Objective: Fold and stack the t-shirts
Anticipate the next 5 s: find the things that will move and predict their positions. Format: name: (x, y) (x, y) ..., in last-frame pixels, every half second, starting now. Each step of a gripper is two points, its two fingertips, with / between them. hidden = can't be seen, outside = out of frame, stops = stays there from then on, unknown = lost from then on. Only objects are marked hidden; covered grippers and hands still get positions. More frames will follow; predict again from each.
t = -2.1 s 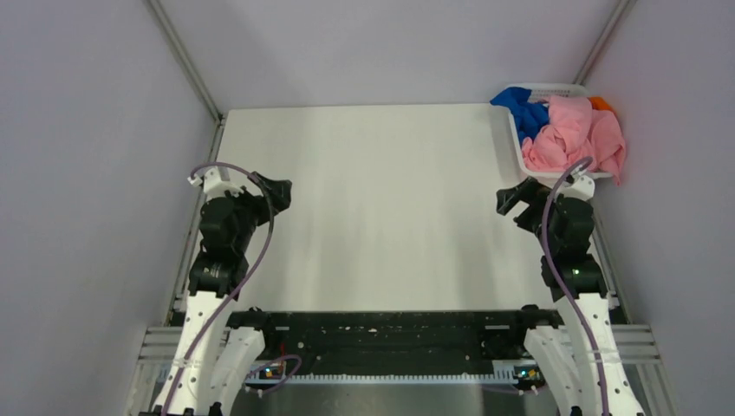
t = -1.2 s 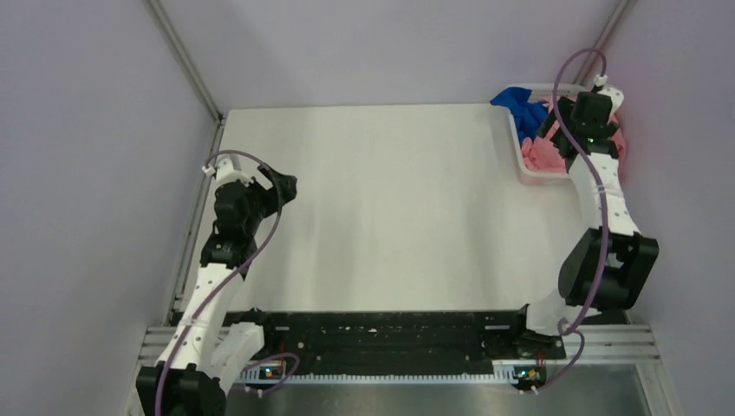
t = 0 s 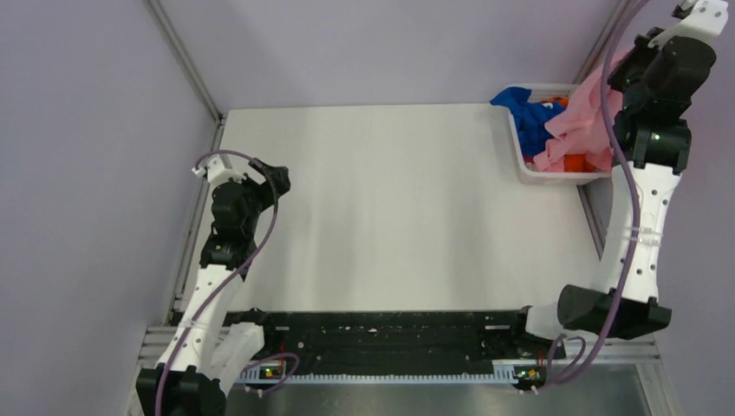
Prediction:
pink t-shirt: (587, 115) (449, 106) (347, 157) (390, 214) (390, 214) (390, 213) (390, 209) (391, 209) (395, 206) (408, 201) (409, 200)
robot's left gripper: (260, 185)/(284, 168) (257, 189)/(280, 170) (252, 208)/(276, 187) (270, 224)/(294, 202) (259, 232)/(281, 207) (256, 238)/(278, 213) (269, 245)/(292, 221) (265, 231)/(288, 209) (261, 231)/(284, 209) (266, 239)/(288, 220) (290, 246)/(304, 233)
robot's right gripper: (625, 55)/(626, 55) (445, 6)/(446, 6) (417, 100)/(418, 100) (440, 193)/(475, 192) (357, 290)/(376, 271) (384, 271)/(384, 271) (457, 239)/(459, 239) (383, 284)/(400, 266) (411, 265)/(411, 265) (469, 233)/(470, 233) (470, 231)/(471, 231)

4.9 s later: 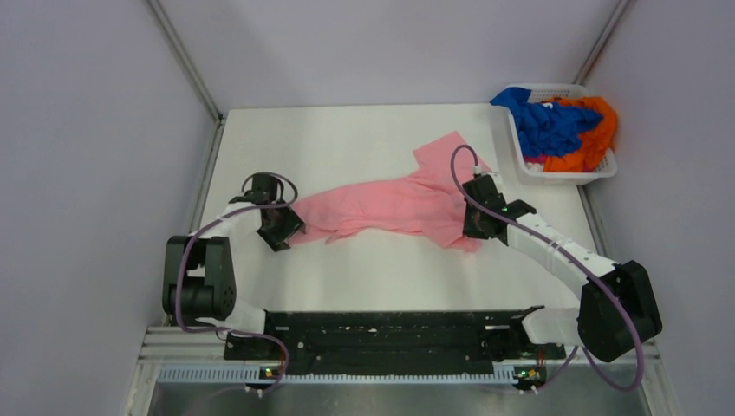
pink t-shirt: (409, 200) (410, 199) (408, 183) (398, 147) (414, 200) (389, 234) (374, 249) (377, 248) (380, 239) (389, 217) (398, 194)
robot's left gripper: (289, 246)/(304, 233) (302, 232)/(302, 232) (283, 167)/(283, 167) (232, 97)/(232, 97) (148, 105)/(148, 105) (246, 107)/(246, 107) (273, 157)/(298, 142) (279, 177)/(305, 161) (298, 203)/(323, 188) (313, 189)/(334, 172) (325, 159)/(343, 141)
robot's right gripper: (470, 231)/(471, 231) (472, 230)/(472, 230) (482, 173)/(483, 173) (541, 75)/(542, 75) (627, 87)/(627, 86) (502, 82)/(503, 81) (420, 142)/(450, 137) (415, 168)/(445, 168) (420, 217)/(450, 219) (422, 187)/(450, 192) (437, 150)/(463, 157)

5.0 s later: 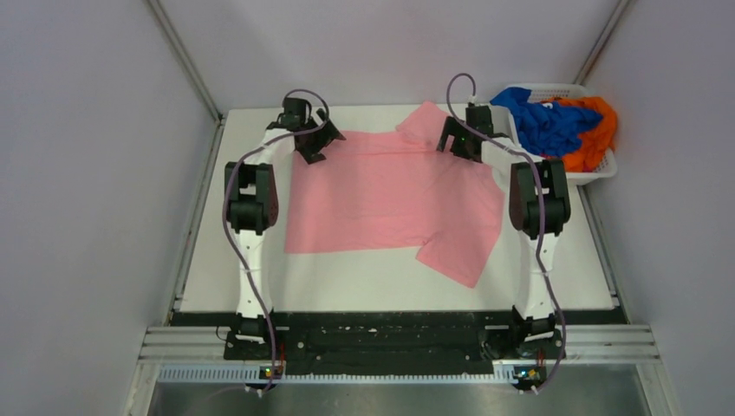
pink t-shirt: (399, 192) (399, 191) (399, 191) (399, 191) (399, 191) (399, 191) (399, 192) (399, 199) (401, 208) (400, 204) (397, 192)
robot's left gripper: (325, 157)/(343, 139) (304, 153)/(327, 135) (272, 223)/(298, 203) (267, 263)/(291, 241) (282, 257)/(296, 241) (296, 243)/(296, 243) (292, 244)/(292, 244) (292, 247)/(292, 247) (283, 258)/(283, 258) (297, 241)/(297, 241) (297, 207)/(297, 207)
robot's right gripper: (438, 149)/(464, 156) (456, 151)/(486, 158) (476, 185)/(506, 197) (474, 203)/(503, 215) (472, 217)/(501, 229) (474, 228)/(505, 241) (451, 263)/(478, 267) (454, 275)/(464, 276) (462, 309)/(462, 309) (450, 265)/(450, 265) (466, 221)/(466, 221)

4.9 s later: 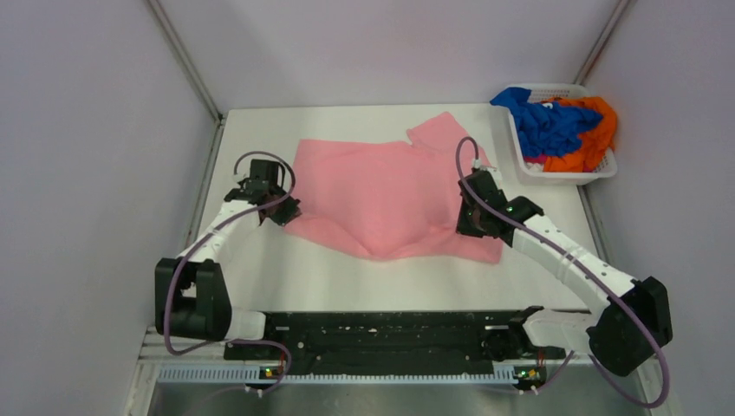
pink t-shirt: (397, 193) (397, 186) (397, 186) (397, 186) (397, 186) (397, 186) (399, 201) (402, 220) (403, 230) stops
robot's left gripper: (298, 213)/(298, 213) (293, 197)/(293, 197) (285, 201)/(297, 186) (291, 198)/(310, 174) (308, 206)/(326, 183) (307, 197)/(326, 175) (310, 211)/(329, 190) (314, 248)/(334, 227) (305, 256)/(327, 234) (284, 197)/(307, 177) (279, 193)/(303, 179)
robot's right gripper: (461, 227)/(462, 227) (470, 200)/(471, 200) (470, 188)/(475, 189) (444, 189)/(474, 194) (415, 189)/(442, 192) (423, 178)/(453, 180) (435, 217)/(464, 224) (454, 252)/(482, 264) (458, 240)/(487, 252) (449, 185)/(479, 196) (438, 155)/(468, 164)

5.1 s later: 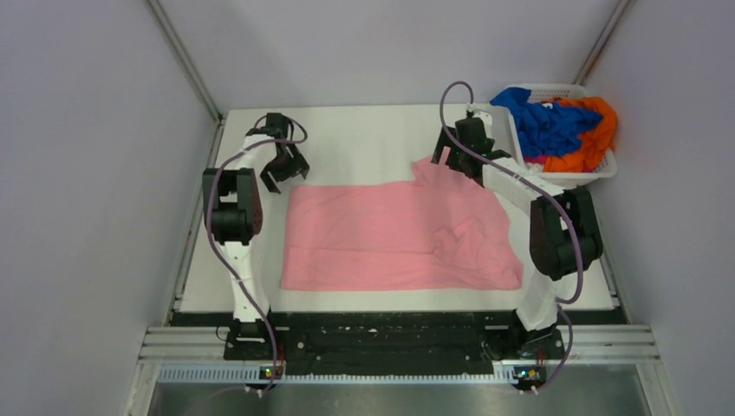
pink t-shirt: (403, 231) (403, 231) (403, 231) (403, 232) (403, 232) (403, 233) (403, 238) (402, 246) stops
robot's left gripper: (280, 192)/(302, 178) (284, 192)/(302, 183) (299, 191)/(299, 191) (303, 189)/(303, 189) (306, 188)/(306, 188) (305, 189)/(305, 189) (304, 208)/(304, 208) (297, 231)/(297, 231) (262, 238)/(291, 223) (302, 238)/(329, 223) (299, 246)/(327, 231)
robot's right gripper: (437, 156)/(467, 164) (436, 163)/(466, 170) (436, 159)/(466, 164) (431, 147)/(454, 150) (450, 157)/(452, 158) (458, 154)/(459, 154) (466, 178)/(467, 178) (483, 230)/(484, 230) (459, 261)/(490, 272) (434, 233)/(465, 239) (414, 266)/(442, 266)

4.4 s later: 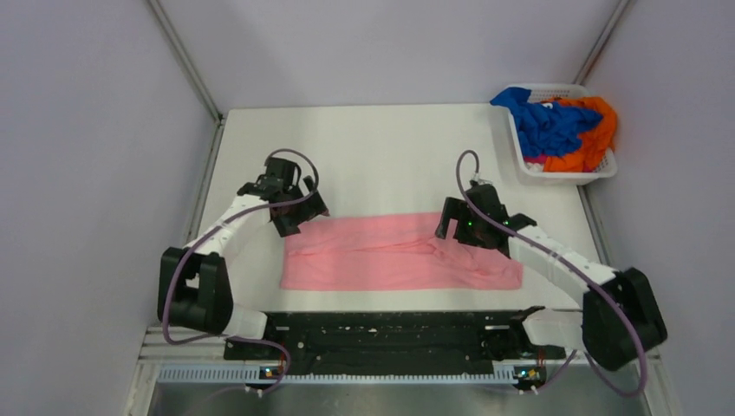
pink t-shirt: (402, 251) (402, 251) (402, 251) (400, 245) (398, 220) (396, 198) (396, 198) (396, 198) (396, 198) (396, 200) (396, 205)
robot's left gripper: (300, 230)/(327, 214) (301, 246)/(328, 231) (306, 233)/(334, 220) (317, 246)/(345, 236) (358, 251)/(384, 239) (392, 259)/(421, 253) (365, 263)/(395, 261) (364, 282)/(382, 281) (372, 287)/(375, 286) (366, 291)/(366, 291) (368, 285)/(368, 285)
robot's right gripper: (438, 232)/(468, 239) (419, 257)/(447, 259) (420, 268)/(449, 269) (437, 238)/(464, 252) (409, 148)/(433, 159) (376, 128)/(398, 136) (405, 123)/(433, 129) (436, 248)/(460, 254) (432, 272)/(449, 277) (439, 284)/(440, 284) (436, 288)/(436, 289)

